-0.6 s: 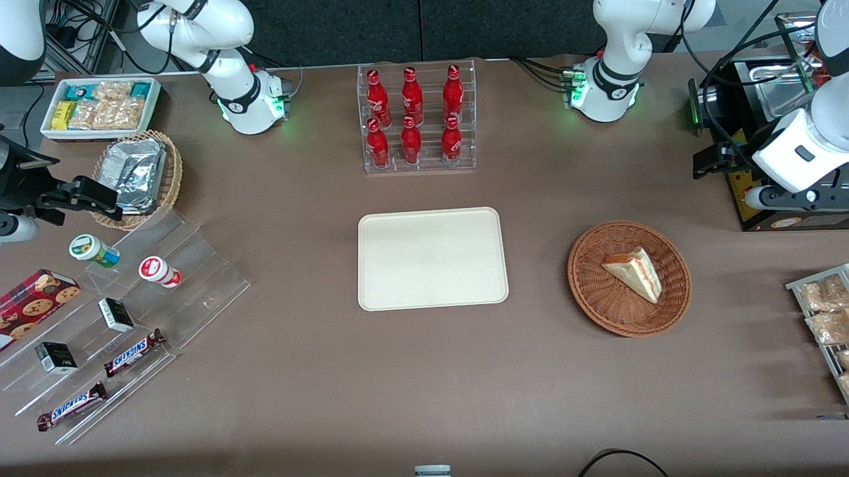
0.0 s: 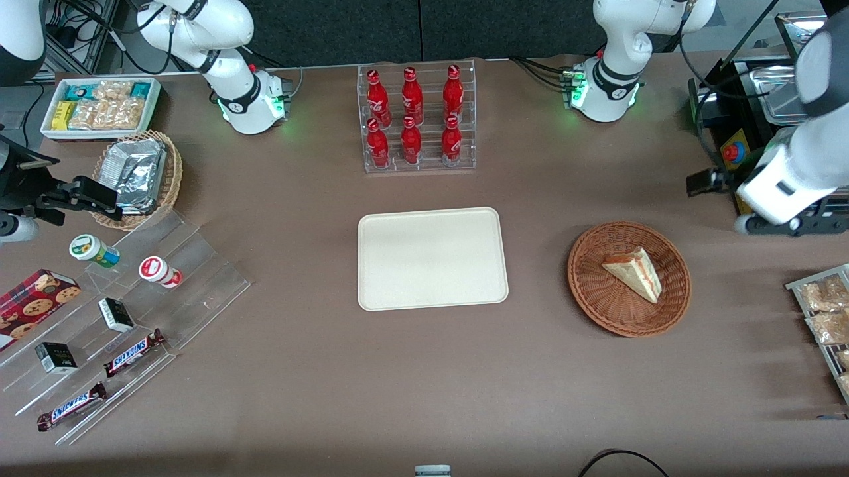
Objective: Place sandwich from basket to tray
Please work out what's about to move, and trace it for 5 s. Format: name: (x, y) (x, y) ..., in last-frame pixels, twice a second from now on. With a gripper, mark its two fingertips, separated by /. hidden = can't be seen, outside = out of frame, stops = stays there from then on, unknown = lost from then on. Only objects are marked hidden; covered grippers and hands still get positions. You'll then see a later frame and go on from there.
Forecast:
triangular sandwich: (635, 273) (635, 274) (635, 275) (635, 276) (635, 276) (635, 276) (638, 272) (637, 254) (591, 237) (497, 236) (454, 246)
gripper: (692, 192)/(744, 191) (670, 242)/(712, 225) (649, 269)/(674, 241) (641, 270)/(661, 241) (631, 271)/(651, 243) (627, 274)/(646, 246) (627, 270)/(640, 253) (648, 238)/(653, 232) (580, 219)/(586, 214) (487, 203)/(492, 201) (448, 220)/(453, 219)

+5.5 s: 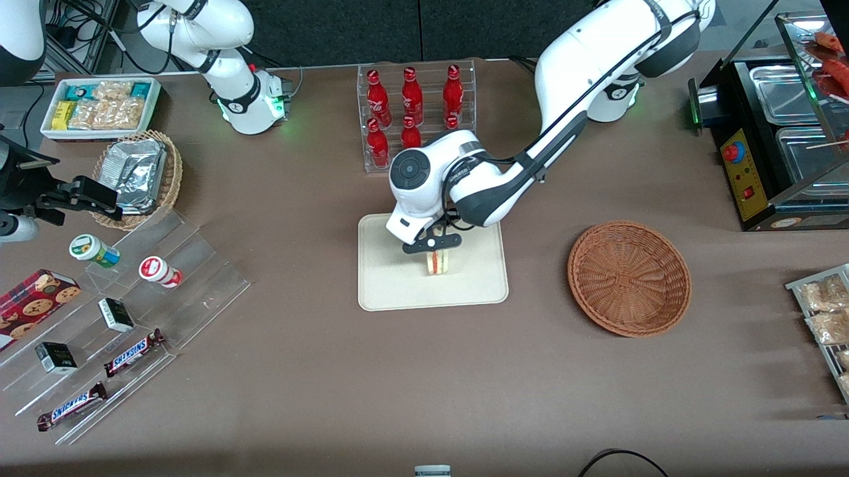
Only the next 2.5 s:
gripper: (433, 231)/(438, 230) (428, 234)/(437, 233) (414, 240)/(447, 233) (473, 211)/(516, 197) (618, 173)/(672, 163) (695, 185)/(747, 177)

